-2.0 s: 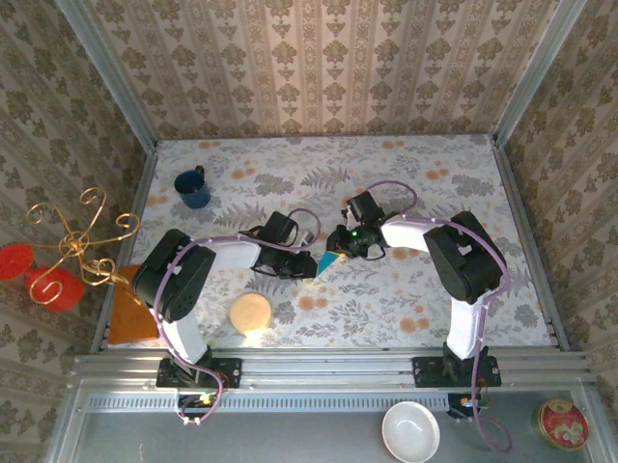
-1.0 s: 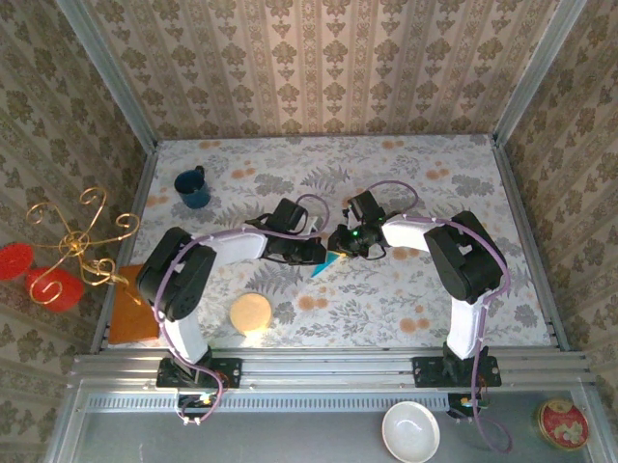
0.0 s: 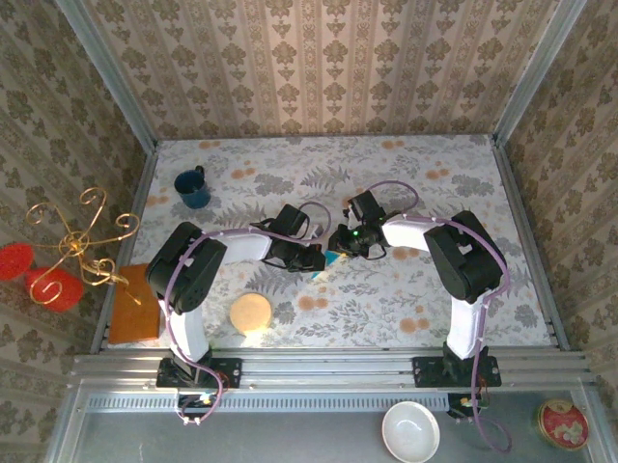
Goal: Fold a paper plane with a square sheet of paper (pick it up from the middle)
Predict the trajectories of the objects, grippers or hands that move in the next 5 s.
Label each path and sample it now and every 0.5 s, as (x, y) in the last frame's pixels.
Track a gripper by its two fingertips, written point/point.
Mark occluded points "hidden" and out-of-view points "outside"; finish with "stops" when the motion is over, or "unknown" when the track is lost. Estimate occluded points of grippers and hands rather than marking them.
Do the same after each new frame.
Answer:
robot's left gripper: (324, 268)/(325, 268) (323, 269)/(323, 269) (320, 272)/(320, 272) (304, 284)/(305, 284) (317, 262)/(317, 262) (319, 266)/(319, 266) (317, 267)/(317, 267) (318, 265)/(318, 265) (328, 254)/(328, 254) stops
robot's right gripper: (332, 248)/(337, 250) (332, 248)/(337, 250) (331, 250)/(336, 251) (331, 250)/(335, 251) (331, 250)/(335, 251) (330, 248)/(334, 250) (336, 235)/(340, 236) (338, 238)/(341, 239) (338, 238)/(341, 238) (341, 239)/(343, 239) (339, 247)/(340, 247)

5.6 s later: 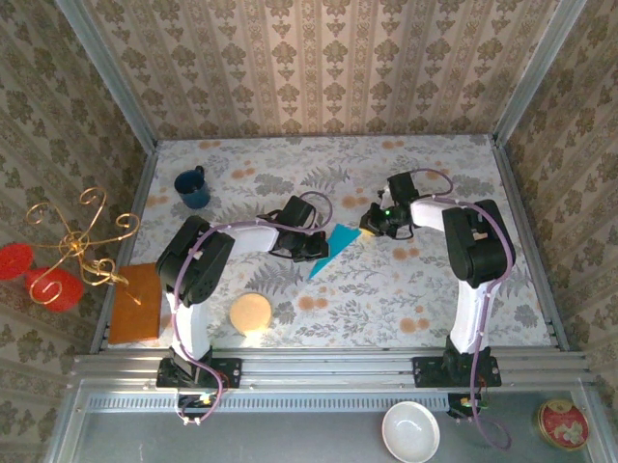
robot's left gripper: (325, 256)/(326, 256) (324, 256)/(324, 256) (324, 256)/(324, 256) (329, 257)/(329, 257) (328, 259)/(328, 259) (311, 278)/(311, 278) (289, 271)/(291, 271) (265, 248)/(283, 243) (256, 252)/(280, 246) stops
robot's right gripper: (362, 227)/(363, 228) (347, 231)/(349, 231) (337, 244)/(338, 245) (336, 244)/(337, 244) (337, 244)/(337, 244) (336, 244)/(336, 244) (335, 235)/(343, 237) (327, 239)/(345, 242) (320, 243)/(339, 245) (330, 243)/(346, 244) (336, 242)/(348, 244)

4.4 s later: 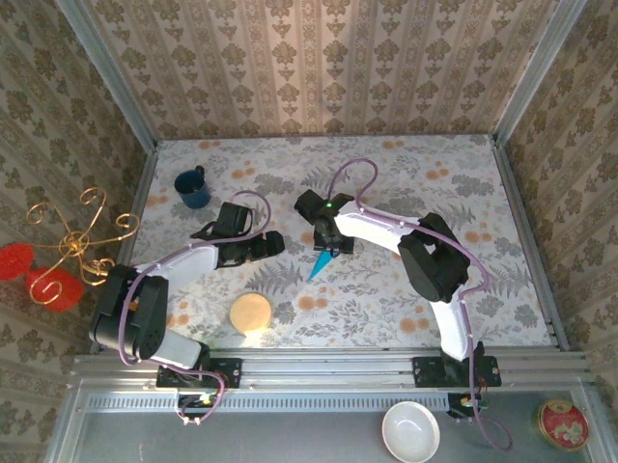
blue paper plane: (331, 246) (332, 244) (335, 248) (324, 235) (319, 246) stops
robot's left gripper: (256, 252)/(280, 245) (256, 252)/(281, 245) (256, 253)/(280, 246) (248, 249)/(272, 239) (265, 251)/(286, 242) (293, 253)/(308, 247) (308, 247)/(314, 244) (302, 240)/(302, 240) (301, 244)/(301, 244) stops
robot's right gripper: (328, 243)/(346, 245) (335, 242)/(348, 244) (348, 240)/(350, 240) (334, 225)/(334, 225) (324, 239)/(325, 239) (334, 246)/(335, 246) (334, 244)/(334, 244) (341, 234)/(342, 235) (343, 243)/(345, 244) (337, 240)/(346, 243) (324, 253)/(334, 255)

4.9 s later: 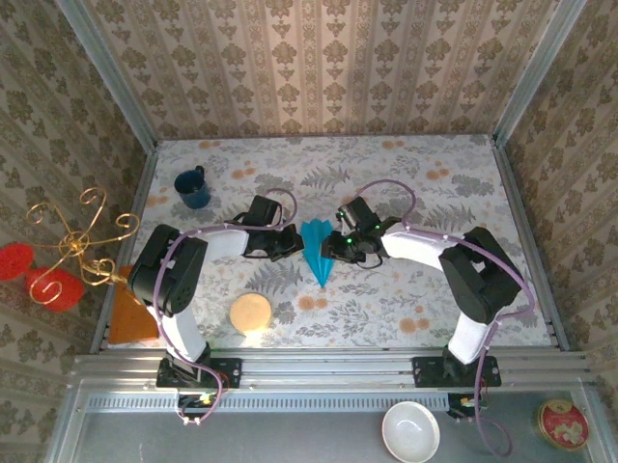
blue paper plane: (320, 248) (320, 249) (319, 250) (319, 250) (323, 251) (342, 227) (340, 211) (339, 208) (339, 204) (340, 202) (344, 202)
robot's left gripper: (303, 247)/(303, 247) (303, 247)/(304, 247) (305, 246)/(305, 246) (305, 246)/(305, 246) (299, 243)/(306, 239) (274, 246)/(291, 238) (264, 250)/(290, 241) (263, 250)/(291, 241) (260, 252)/(289, 243) (260, 249)/(289, 240) (256, 219)/(288, 216)
robot's right gripper: (325, 252)/(334, 254) (319, 254)/(330, 256) (311, 260)/(327, 259) (319, 259)/(330, 258) (321, 260)/(330, 260) (344, 236)/(347, 236) (343, 216)/(348, 215) (343, 219)/(351, 218) (342, 214)/(354, 213) (341, 210)/(354, 210) (359, 186)/(383, 188)

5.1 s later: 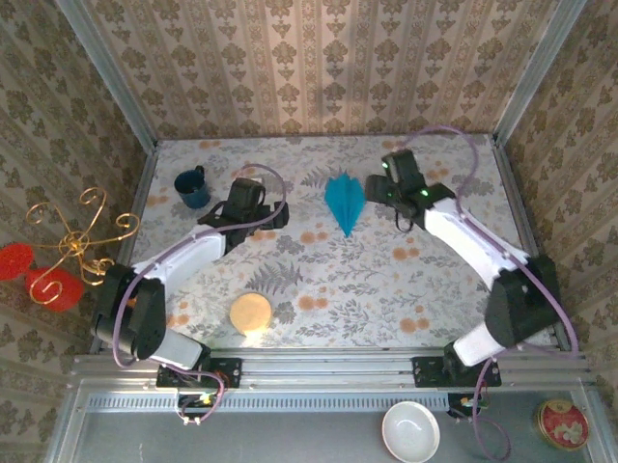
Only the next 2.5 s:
robot's left gripper: (248, 211)/(281, 210) (191, 218)/(226, 214) (177, 223)/(211, 220) (190, 226)/(222, 226) (190, 216)/(223, 217) (189, 217)/(222, 218)
robot's right gripper: (375, 185)/(404, 189) (443, 215)/(478, 228) (440, 219)/(474, 229) (423, 214)/(456, 218) stops

